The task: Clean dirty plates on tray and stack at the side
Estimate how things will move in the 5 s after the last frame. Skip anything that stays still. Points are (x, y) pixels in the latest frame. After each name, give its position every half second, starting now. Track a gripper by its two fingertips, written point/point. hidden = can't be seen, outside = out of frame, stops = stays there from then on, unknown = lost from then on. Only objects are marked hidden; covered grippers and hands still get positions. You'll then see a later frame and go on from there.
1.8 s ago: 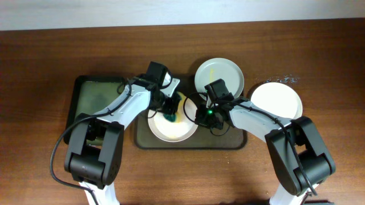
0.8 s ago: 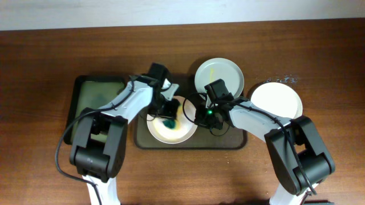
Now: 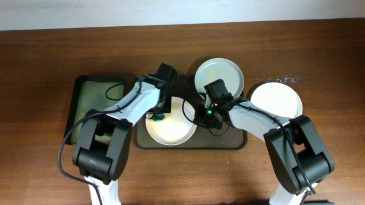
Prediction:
green and yellow sponge: (159, 113) (178, 126) (170, 114) (162, 102) (154, 91) (153, 94) (152, 97) stops
pale pink plate: (171, 121) (172, 119) (172, 117) (172, 115) (172, 114) (172, 115) (184, 119) (199, 114) (204, 107) (204, 104) (205, 101)
robot's left gripper: (156, 111)/(156, 111) (181, 126)/(181, 126) (174, 109)/(174, 109) (161, 96)/(161, 96) (140, 82)/(140, 82) (156, 89)/(156, 89) (148, 89)/(148, 89) (153, 90)/(153, 90) stops
robot's right gripper: (196, 122)/(196, 122) (196, 122)/(196, 122) (196, 122)/(196, 122) (196, 120)/(196, 120) (196, 121)/(196, 121) (194, 116)/(198, 117) (210, 126)/(210, 126) (225, 112)/(225, 112) (222, 97)/(223, 97) (216, 93)/(216, 93) (217, 96)/(217, 96)

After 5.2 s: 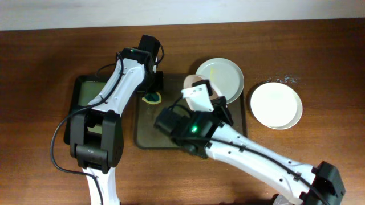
pale pink plate: (205, 100) (211, 102) (209, 102) (209, 107) (224, 102) (274, 93) (274, 102) stops
pale blue-green plate: (219, 81) (219, 81) (219, 81) (219, 81) (219, 81) (219, 81) (219, 81) (218, 82) (213, 86) (202, 100) (196, 109)
robot's right gripper: (225, 99)/(225, 99) (232, 103)/(232, 103) (233, 101)/(233, 101) (231, 111)/(231, 111) (246, 100)/(246, 100) (307, 109)/(307, 109) (294, 114)/(304, 121) (259, 85)/(271, 90) (228, 100)/(234, 103) (212, 124)/(219, 125) (209, 127)/(218, 128)

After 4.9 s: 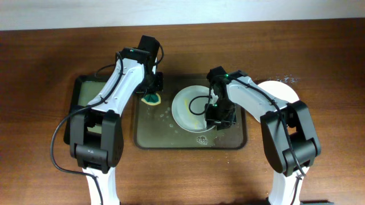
green and yellow sponge: (151, 97) (151, 97) (151, 97) (160, 101) (170, 104) (181, 117) (184, 104) (186, 93) (187, 110) (186, 103) (182, 97)
pale blue-green plate: (196, 109) (197, 109) (197, 109) (189, 107) (182, 106) (188, 109) (189, 104) (189, 104) (190, 107) (191, 105) (188, 104)
robot's left gripper: (153, 91)/(153, 91) (153, 91)/(153, 91) (153, 91)/(153, 91) (153, 91)/(153, 91) (173, 99)/(173, 99) (184, 118)/(184, 118) (186, 97)/(186, 97) (180, 85)/(180, 85) (180, 105)/(180, 105) (195, 102)/(195, 102) (172, 95)/(172, 95)
robot's right gripper: (208, 128)/(217, 129) (218, 107)/(228, 106) (220, 107)/(220, 107) (205, 112)/(205, 112) (205, 112)/(205, 112) (212, 112)/(212, 112) stops

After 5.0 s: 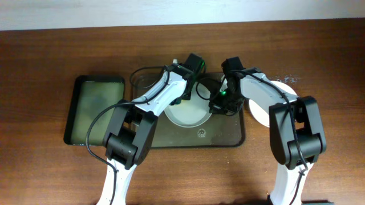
green and yellow sponge: (182, 97) (189, 118) (195, 110) (185, 98) (165, 86) (150, 82) stops
pale blue-green plate: (188, 104) (190, 109) (191, 106) (190, 104) (189, 105) (198, 104) (213, 100) (220, 92) (224, 87) (225, 89) (230, 94)
robot's left gripper: (172, 95)/(172, 95) (191, 123)/(191, 123) (199, 112)/(199, 112) (185, 89)/(185, 89) (167, 84)/(167, 84) (152, 76)/(152, 76) stops
robot's right gripper: (211, 112)/(212, 112) (214, 113)/(214, 113) (214, 114)/(214, 114) (214, 114)/(214, 114) (212, 114)/(212, 114) (223, 107)/(223, 107) (236, 99)/(236, 99) (245, 88)/(245, 88) (240, 84)/(241, 84) (239, 98)/(239, 98) (262, 97)/(262, 97)

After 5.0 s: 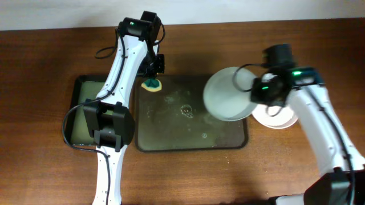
green and yellow sponge: (152, 84) (150, 83) (102, 68) (90, 99) (99, 110) stops
pale blue-green plate: (230, 94) (283, 98) (277, 104) stops
robot's left gripper: (154, 77)/(154, 77) (153, 77)/(153, 77) (102, 62)/(102, 62) (90, 98)/(90, 98) (81, 109)/(108, 104) (83, 61)/(114, 58) stops
robot's right gripper: (262, 97)/(262, 97) (307, 111)/(307, 112) (284, 101)/(301, 111) (259, 84)/(283, 92) (256, 85)/(282, 92) (275, 77)/(309, 82) (292, 95)/(332, 98) (277, 99)/(315, 95) (256, 119)/(287, 115) (251, 125)/(279, 122) (251, 125)/(279, 122)

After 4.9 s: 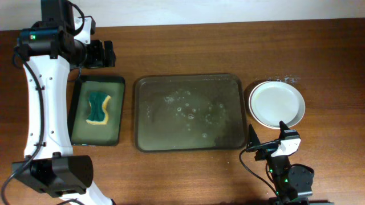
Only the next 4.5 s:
robot's left gripper: (84, 62)/(115, 58) (84, 62)/(115, 58) (84, 62)/(115, 58) (60, 64)/(100, 65) (82, 113)/(118, 118) (94, 127)/(126, 132) stops

